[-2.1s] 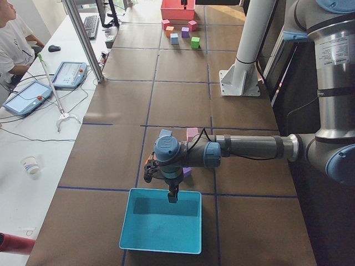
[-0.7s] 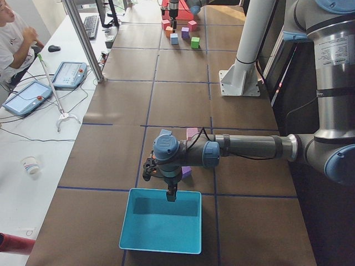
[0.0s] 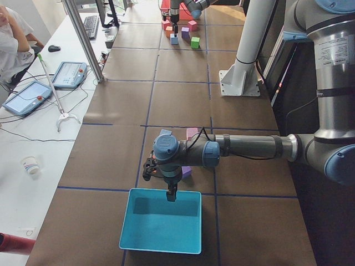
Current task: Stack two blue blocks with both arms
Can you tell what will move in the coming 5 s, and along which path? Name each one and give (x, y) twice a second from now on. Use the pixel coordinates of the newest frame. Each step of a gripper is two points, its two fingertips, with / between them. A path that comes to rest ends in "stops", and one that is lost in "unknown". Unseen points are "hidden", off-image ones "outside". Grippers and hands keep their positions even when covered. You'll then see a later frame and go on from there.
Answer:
light blue block: (174, 39) (174, 39) (170, 47) (170, 59) (172, 71) (173, 81) stops
left gripper: (171, 202)/(171, 198) (172, 203)/(172, 199) (172, 203)/(172, 199) (172, 203)/(173, 200) (172, 203)/(173, 200) (171, 202)/(172, 198) (164, 195)/(165, 192) (157, 184)/(158, 181) (150, 163)/(152, 160) (150, 151)/(153, 148) (156, 146)/(160, 141)
right gripper: (176, 37)/(174, 35) (176, 42)/(174, 39) (172, 50)/(170, 47) (172, 61)/(170, 58) (174, 74)/(172, 70) (173, 79)/(171, 75) (164, 60)/(164, 57) (163, 39)/(162, 37) (178, 15)/(178, 13) (185, 5)/(185, 4) (186, 5)/(185, 4)

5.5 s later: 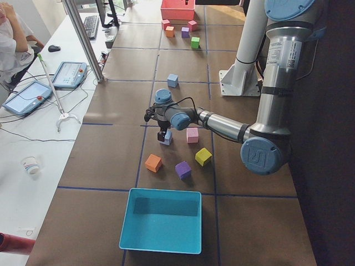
light blue block: (165, 137) (164, 129) (163, 121) (167, 101) (171, 81) (172, 72) stops
left gripper: (161, 141)/(166, 136) (160, 133)/(165, 129) (159, 126)/(165, 121) (164, 105)/(168, 101) (169, 84)/(171, 80) (171, 75)/(173, 71) (170, 77)/(174, 72) (165, 75)/(169, 76) (162, 109)/(164, 109) (159, 156)/(161, 155) (158, 196)/(159, 193)

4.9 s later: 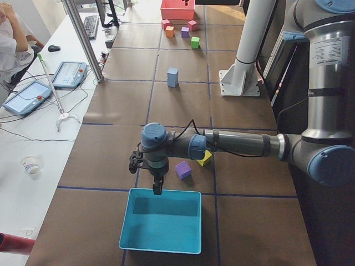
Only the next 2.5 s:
left gripper: (158, 194)/(158, 192) (162, 200)/(162, 197) (166, 205)/(167, 202) (170, 209)/(170, 206) stops

